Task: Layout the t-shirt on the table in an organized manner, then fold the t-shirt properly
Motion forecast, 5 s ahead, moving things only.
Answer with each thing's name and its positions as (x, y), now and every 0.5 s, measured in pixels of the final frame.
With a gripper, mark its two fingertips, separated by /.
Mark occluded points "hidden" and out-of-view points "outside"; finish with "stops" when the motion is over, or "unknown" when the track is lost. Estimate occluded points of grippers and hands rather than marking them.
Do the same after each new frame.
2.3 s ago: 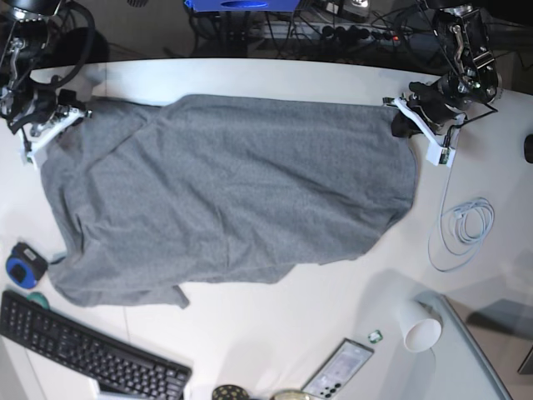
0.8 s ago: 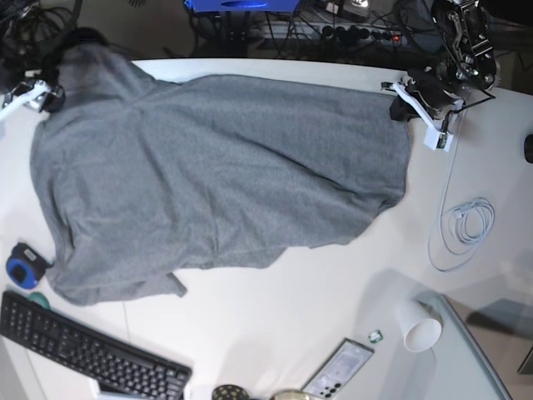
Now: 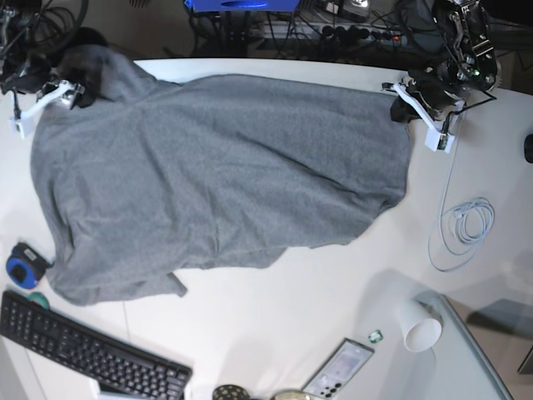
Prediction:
grey t-shirt: (202, 173) (202, 173) (202, 173) (204, 167) (204, 168) (204, 169) (204, 168) (204, 167) (204, 166) (207, 163) (208, 161)
robot's left gripper: (396, 118)/(394, 118) (396, 118)/(395, 118) (397, 118)/(395, 117) (402, 91)/(401, 90) (408, 125)/(406, 124) (404, 114)/(403, 114) (402, 111)/(401, 111) (401, 109)/(400, 109) (401, 107)/(399, 107) (408, 83)/(407, 83) (406, 86)/(405, 86)
robot's right gripper: (87, 106)/(61, 95) (89, 91)/(62, 83) (75, 79)/(74, 78) (70, 75)/(69, 75) (62, 121)/(61, 121) (75, 73)/(74, 73) (40, 116)/(19, 104) (63, 133)/(42, 121) (60, 122)/(59, 121) stops

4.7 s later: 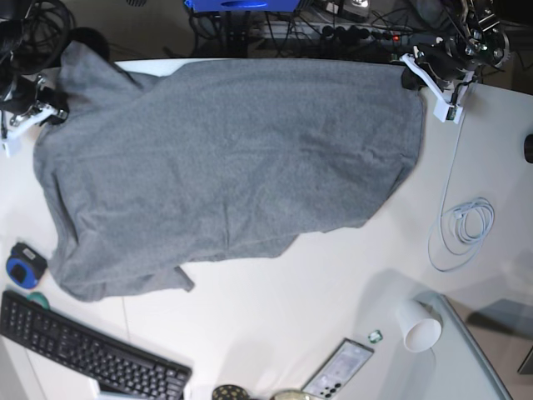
grey t-shirt: (208, 162) (208, 161) (224, 205) (240, 250) (242, 310) (221, 347) (200, 383) (208, 371) (198, 274) (199, 243) (204, 229)
robot's left gripper: (406, 85)/(405, 85) (407, 88)/(405, 87) (445, 192)/(443, 192) (429, 318)/(428, 318) outside outside outside outside (424, 316)/(422, 315) (399, 172)/(398, 171) (394, 126)/(392, 125)
robot's right gripper: (60, 122)/(59, 121) (60, 119)/(59, 119) (43, 206)/(42, 206) (31, 299)/(30, 299) (14, 388)/(13, 388) outside outside outside outside (43, 154)/(42, 154) (48, 133)/(47, 133)

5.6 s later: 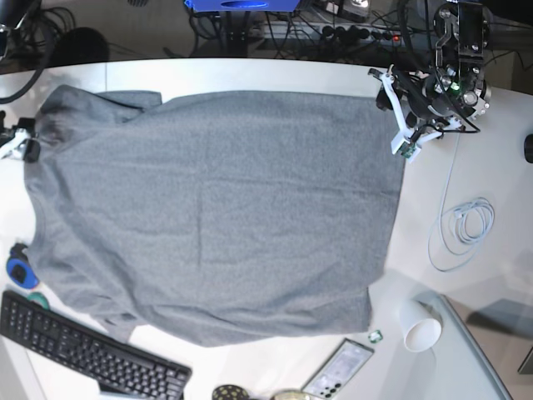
robot's left gripper: (406, 119)/(382, 105) (397, 127)/(397, 127) (388, 124)/(388, 124) (391, 110)/(391, 110) (420, 124)/(420, 124) (420, 122)/(420, 122) (420, 122)/(420, 122) (420, 122)/(420, 122) (420, 127)/(420, 127) stops
robot's right gripper: (32, 163)/(9, 159) (37, 179)/(37, 179) (36, 183)/(35, 183) (28, 187)/(26, 187) (98, 116)/(97, 116) (108, 111)/(108, 111) (110, 110)/(110, 110) (114, 93)/(114, 93) (106, 83)/(105, 83) (127, 90)/(127, 90) (131, 89)/(130, 90)

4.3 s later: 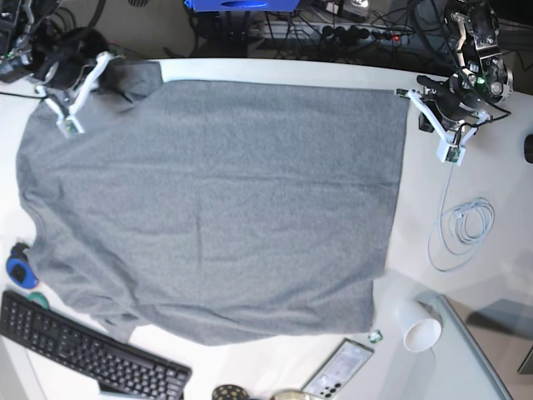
robot's left gripper: (422, 127)/(422, 127) (423, 127)/(422, 127) (422, 127)/(422, 127) (449, 126)/(449, 126) (447, 129)/(447, 129) (449, 127)/(449, 127) (449, 128)/(449, 128) (450, 127)/(449, 127) (451, 123)/(451, 123) stops
robot's right gripper: (114, 92)/(113, 92) (129, 92)/(128, 92) (129, 65)/(128, 65) (46, 110)/(37, 110) (69, 102)/(46, 103) (111, 86)/(110, 86) (127, 84)/(127, 84) (126, 53)/(125, 53) (45, 98)/(44, 98) (39, 116)/(20, 105) (41, 119)/(25, 105)

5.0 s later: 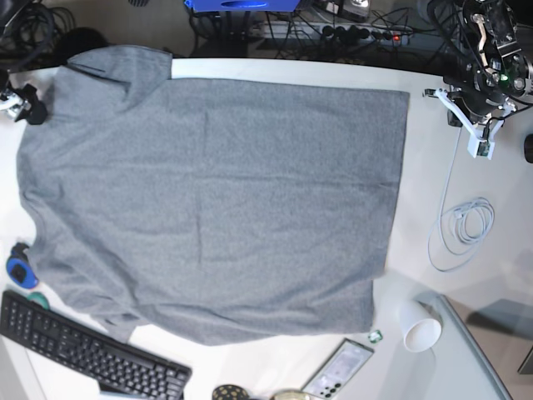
grey t-shirt: (207, 202) (207, 202) (207, 202) (207, 202) (207, 202) (207, 202) (208, 193) (206, 186) (203, 189) (200, 209) (201, 215)
robot's left gripper: (452, 121)/(452, 121) (451, 121)/(451, 121) (449, 129)/(448, 129) (439, 108)/(407, 108) (412, 114)/(382, 114) (389, 106)/(388, 106) (398, 99)/(397, 98) (404, 90)/(402, 90) (407, 112)/(405, 112) (413, 162)/(412, 162) (405, 171)/(404, 171)
robot's right gripper: (42, 118)/(26, 104) (63, 114)/(48, 104) (66, 109)/(59, 104) (68, 101)/(67, 101) (68, 101)/(67, 101) (68, 101)/(67, 101) (61, 87)/(60, 86) (45, 77)/(44, 77) (34, 111)/(34, 111) (28, 157)/(27, 157) (52, 173)/(52, 173)

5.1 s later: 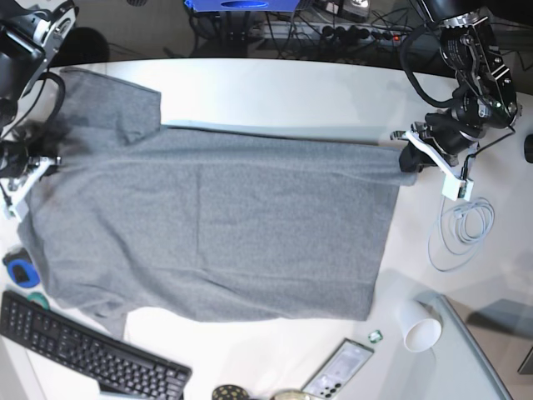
robot's left gripper: (405, 168)/(404, 168) (402, 163)/(401, 163) (398, 176)/(397, 176) (416, 195)/(390, 196) (408, 164)/(407, 164) (394, 205)/(393, 205) (382, 172)/(382, 172) (391, 158)/(391, 158) (411, 191)/(410, 191) (462, 147)/(462, 147) (461, 146)/(461, 146)
robot's right gripper: (52, 173)/(51, 173) (58, 186)/(57, 186) (58, 186)/(57, 186) (36, 193)/(14, 189) (24, 165)/(24, 164) (41, 204)/(40, 204) (47, 185)/(46, 185) (45, 180)/(45, 179) (26, 187)/(23, 187) (64, 117)/(31, 111) (79, 100)/(47, 95)

